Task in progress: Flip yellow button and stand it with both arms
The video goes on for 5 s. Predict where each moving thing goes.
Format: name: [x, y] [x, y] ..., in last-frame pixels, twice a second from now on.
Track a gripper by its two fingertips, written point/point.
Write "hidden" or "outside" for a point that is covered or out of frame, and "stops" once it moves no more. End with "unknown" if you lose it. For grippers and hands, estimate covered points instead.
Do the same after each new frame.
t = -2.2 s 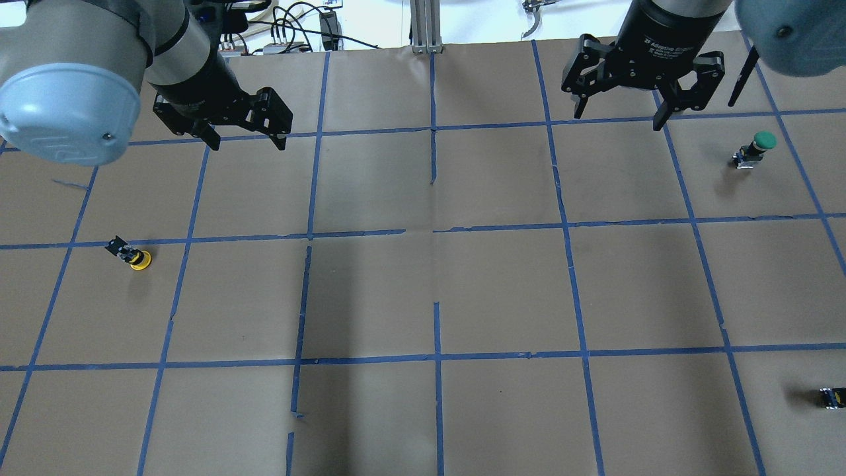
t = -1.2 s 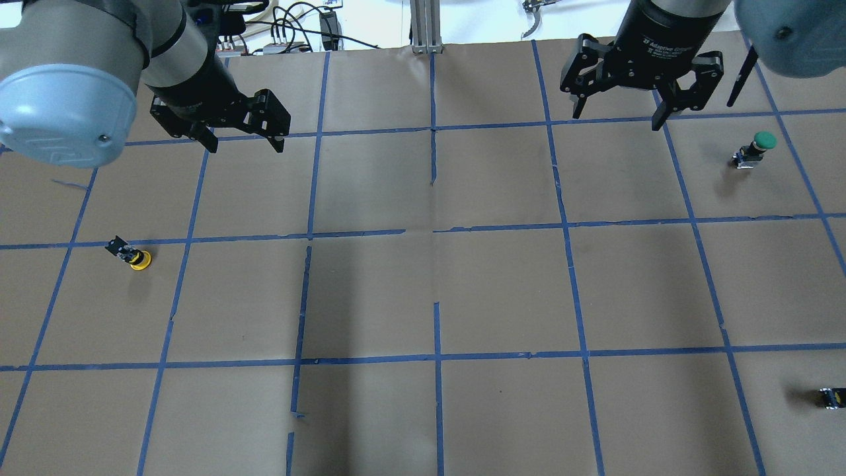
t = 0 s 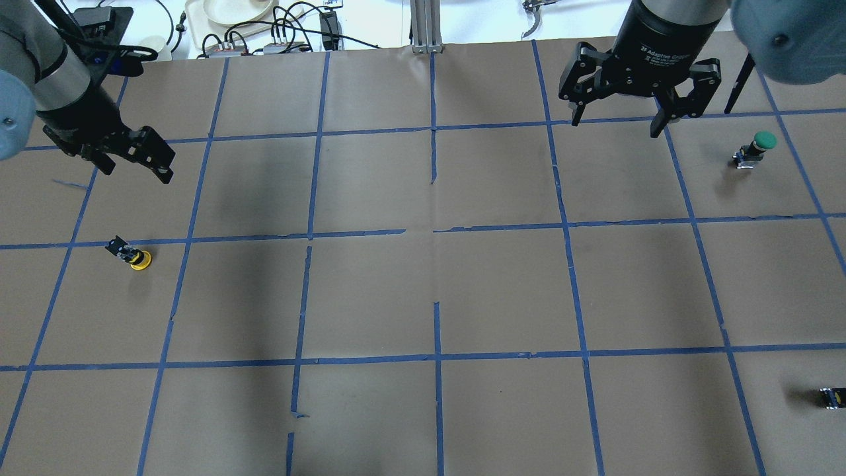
yellow push button: [130, 254] [130, 254] [130, 254] [130, 254] [130, 254] [133, 252] [166, 236] [199, 220] [291, 191] [389, 161] [413, 149]
robot's left gripper: [113, 169]/[167, 177] [92, 183]/[134, 201] [98, 222]/[132, 243] [111, 237]/[143, 258] [113, 239]/[143, 258] [117, 244]/[138, 258] [122, 236]/[136, 245] [177, 213]/[192, 220] [288, 203]/[300, 203] [379, 167]/[386, 158] [433, 149]/[437, 133]
robot's right gripper: [577, 121]/[649, 132] [576, 122]/[647, 134] [576, 125]/[647, 137] [580, 124]/[651, 136] [580, 124]/[651, 136] [580, 123]/[652, 135] [581, 123]/[653, 135] [582, 122]/[654, 134] [583, 120]/[655, 133] [585, 123]/[657, 135] [585, 138]/[658, 151]

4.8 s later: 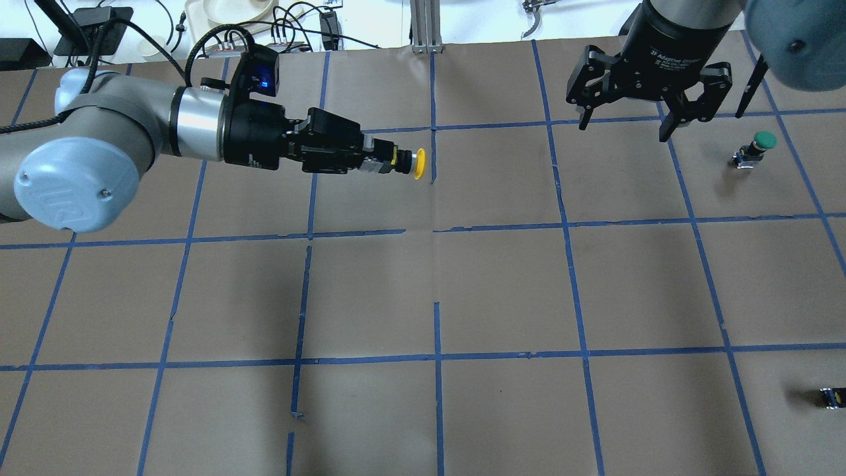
yellow push button: [395, 159] [435, 137] [452, 129] [453, 128] [455, 127] [455, 127] [455, 127] [454, 126] [454, 126] [477, 141] [523, 174]
robot's left gripper: [417, 154]/[422, 140] [446, 140]/[448, 121] [451, 138]/[452, 119] [451, 138]/[452, 119] [452, 137]/[453, 118] [452, 136]/[453, 118] [452, 137]/[453, 118] [452, 136]/[452, 115] [439, 146]/[440, 98] [410, 154]/[419, 105] [355, 167]/[383, 135]
robot's right gripper: [585, 132]/[659, 143] [578, 141]/[647, 165] [549, 106]/[601, 164] [524, 76]/[559, 150] [485, 88]/[513, 159] [468, 102]/[497, 169] [468, 117]/[485, 158] [467, 119]/[480, 149] [469, 117]/[481, 147] [504, 138]/[518, 166] [559, 179]/[577, 202]

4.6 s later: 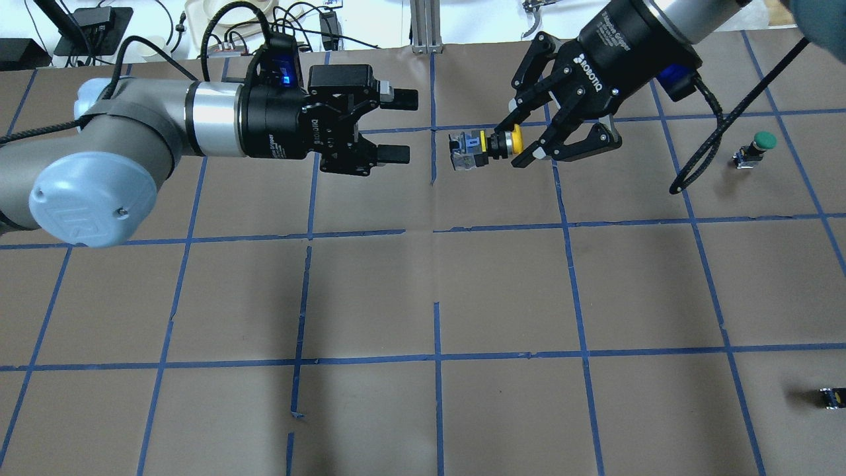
yellow push button: [484, 145] [538, 185] [592, 224] [658, 250] [721, 257] [757, 257] [774, 262] [791, 268] stops
robot's left gripper: [396, 154]/[409, 108] [334, 170]/[368, 144] [242, 174]/[293, 170] [202, 164]/[261, 179] [193, 141]/[254, 156] [194, 133]/[255, 143] [179, 132]/[240, 142] [174, 132]/[236, 142] [174, 138]/[239, 142] stops
robot's right gripper: [522, 150]/[537, 177] [572, 189]/[591, 211] [609, 216]/[627, 236] [671, 239]/[688, 259] [761, 241]/[780, 261] [793, 230]/[809, 247] [797, 246]/[812, 262] [807, 254]/[822, 270] [808, 254]/[823, 270] [806, 253]/[822, 270] [798, 234]/[832, 269]

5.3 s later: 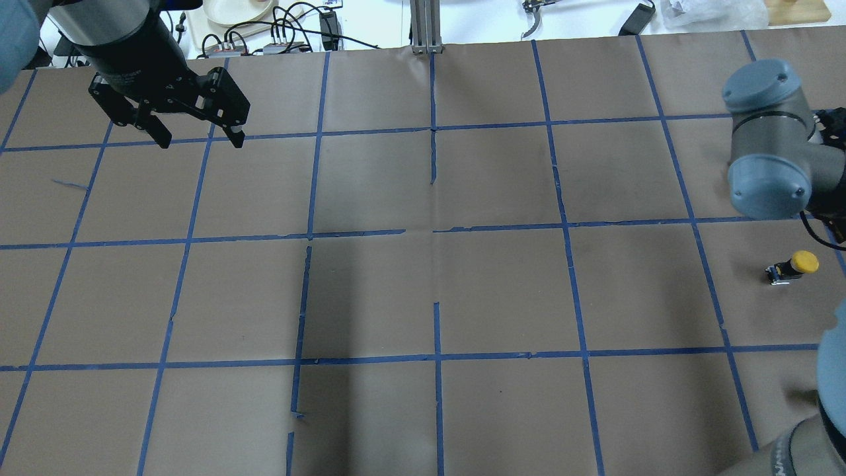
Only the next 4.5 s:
robot's right gripper: [804, 206]/[844, 238] [822, 172]/outside outside outside [799, 186]/outside [641, 157]/[719, 166] [558, 143]/[629, 150] [549, 134]/[619, 143] [548, 138]/[617, 147] [548, 141]/[618, 150]

